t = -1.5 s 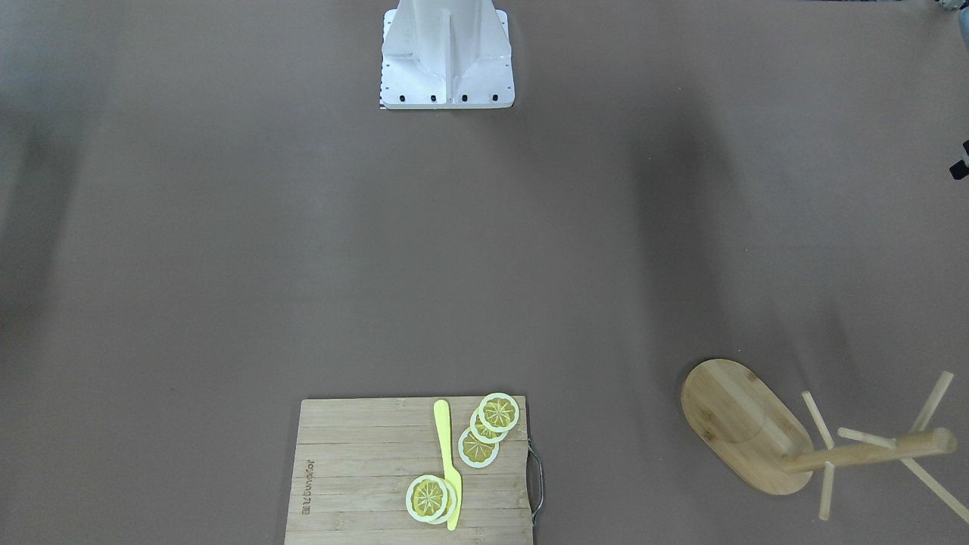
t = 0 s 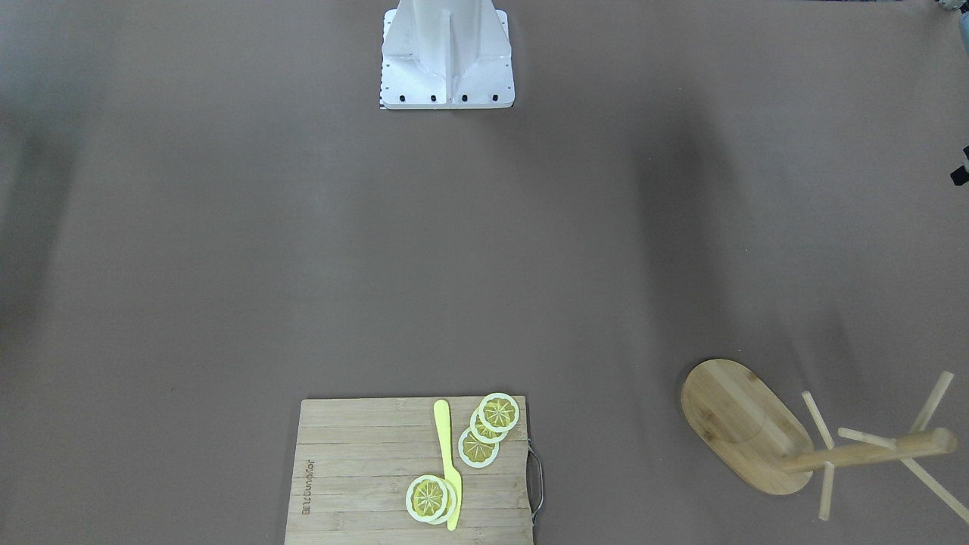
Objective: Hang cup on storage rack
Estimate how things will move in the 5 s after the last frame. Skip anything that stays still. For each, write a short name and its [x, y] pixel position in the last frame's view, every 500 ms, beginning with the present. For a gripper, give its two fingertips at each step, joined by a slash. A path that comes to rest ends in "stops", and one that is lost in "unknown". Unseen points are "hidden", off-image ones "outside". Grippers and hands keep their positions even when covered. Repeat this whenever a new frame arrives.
blue mug: hidden hidden hidden hidden hidden hidden hidden hidden [190, 291] [307, 255] [425, 220]
robot's right gripper: outside outside outside outside outside outside outside outside [188, 275]/[185, 276] [366, 223]/[364, 224] [408, 205]/[406, 205]

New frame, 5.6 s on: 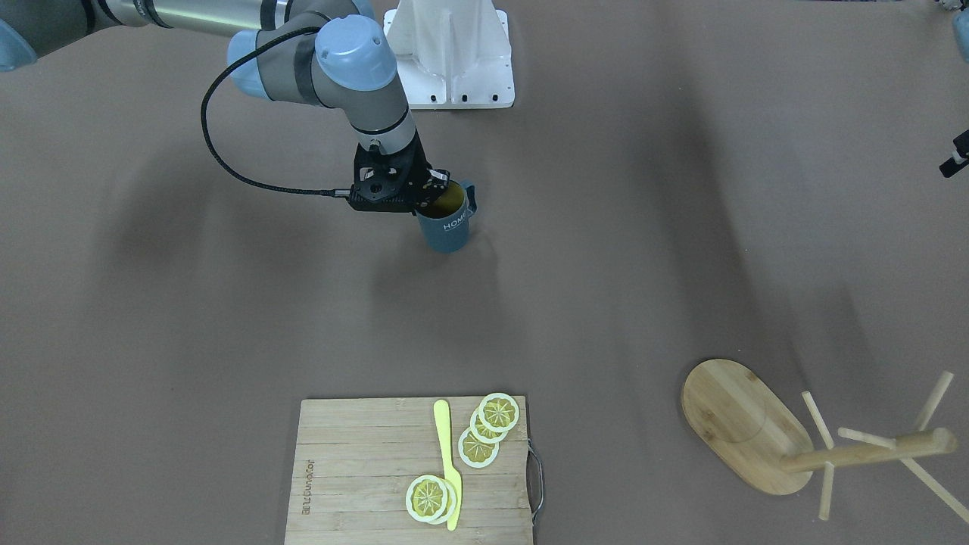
robot's left gripper: outside/[946, 173] outside/[946, 173] outside/[941, 173] [954, 187]/[903, 155] [885, 200]/[838, 157] [803, 216]/[759, 166] [692, 229]/[654, 178] [617, 216]/[585, 168] [580, 207]/[549, 159] [523, 201]/[494, 160] [511, 210]/[484, 171]
robot's right gripper: [418, 203]/[416, 202] [430, 202]/[416, 202] [431, 201]/[376, 198] [317, 233]/[257, 235] [196, 258]/[129, 265] [115, 272]/[44, 281] [34, 292]/outside [9, 296]/outside outside outside outside

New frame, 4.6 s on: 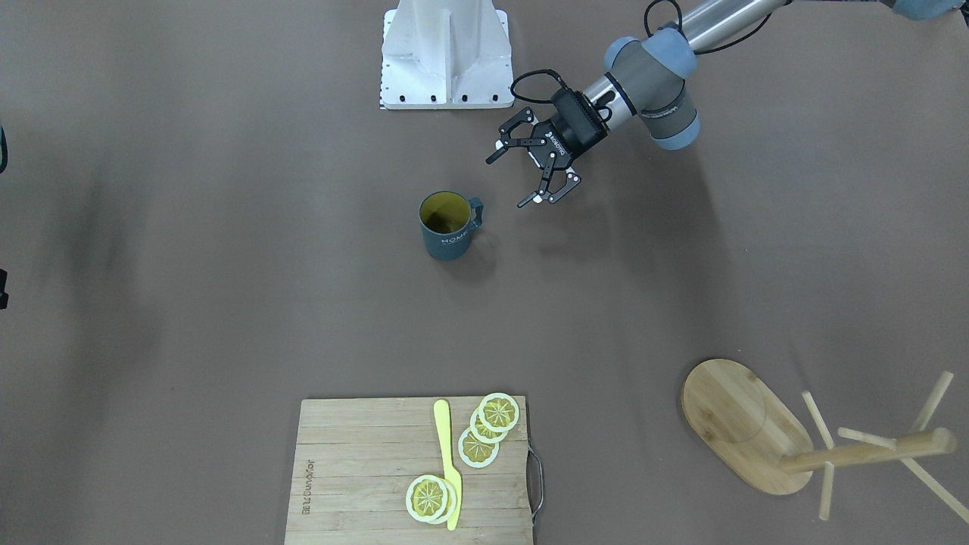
blue mug: [448, 226] [448, 226] [448, 226] [448, 226] [448, 226] [448, 225] [447, 222] [447, 219] [472, 241] [514, 277] [576, 322]
robot's left gripper: [517, 204]/[489, 164] [508, 210]/[481, 170] [497, 215]/[471, 180] [491, 222]/[468, 191] [492, 225]/[471, 198] [490, 225]/[472, 203] [485, 224]/[469, 203] [477, 214]/[471, 206] [497, 227]/[488, 219] [536, 257]/[526, 250] [582, 301]/[574, 295]

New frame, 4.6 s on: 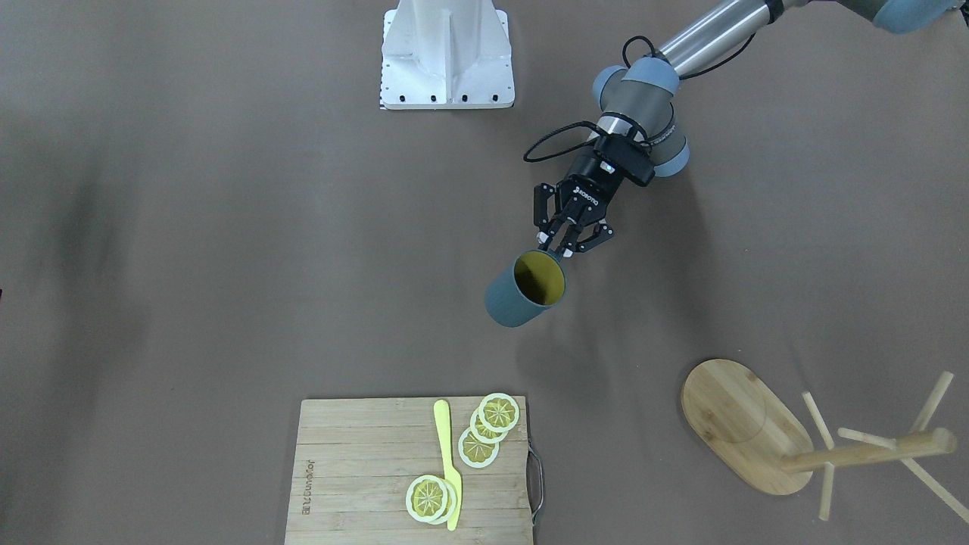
blue mug: [525, 288] [596, 336] [667, 385] [738, 434] [768, 446] [797, 458] [802, 444] [810, 429] [820, 421] [836, 426] [843, 430]
robot's left gripper: [549, 269]/[539, 263] [604, 316]/[598, 312] [682, 359]/[685, 359] [724, 384]/[736, 388] [784, 417]/[803, 423] [789, 413]/[808, 419] [780, 384]/[798, 391] [795, 368]/[812, 374] [813, 373]/[830, 379] [831, 379]/[849, 384] [833, 380]/[851, 385]

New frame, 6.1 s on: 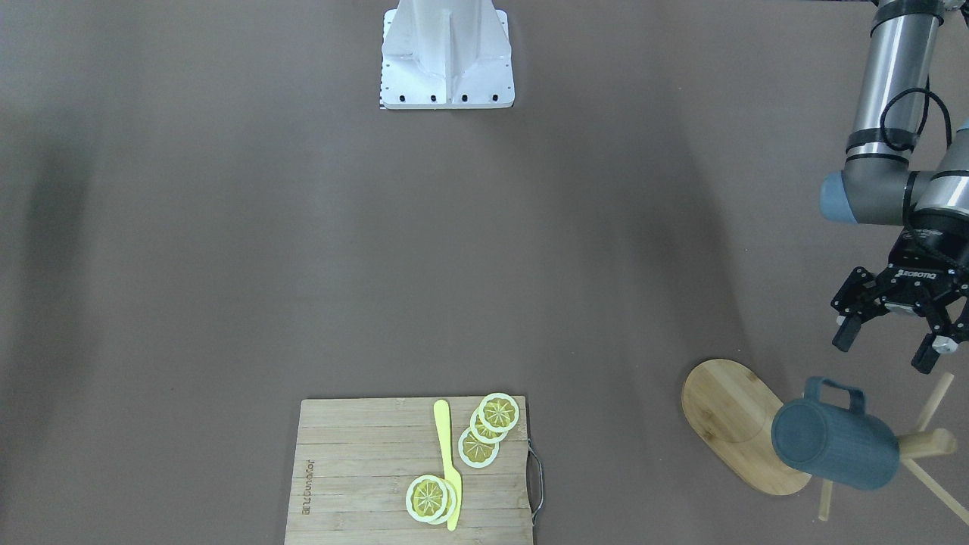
robot's left gripper: [840, 351]/[913, 371] [942, 331]/outside outside outside outside outside outside outside/[956, 196] outside/[955, 181] outside/[963, 170] outside/[960, 170]

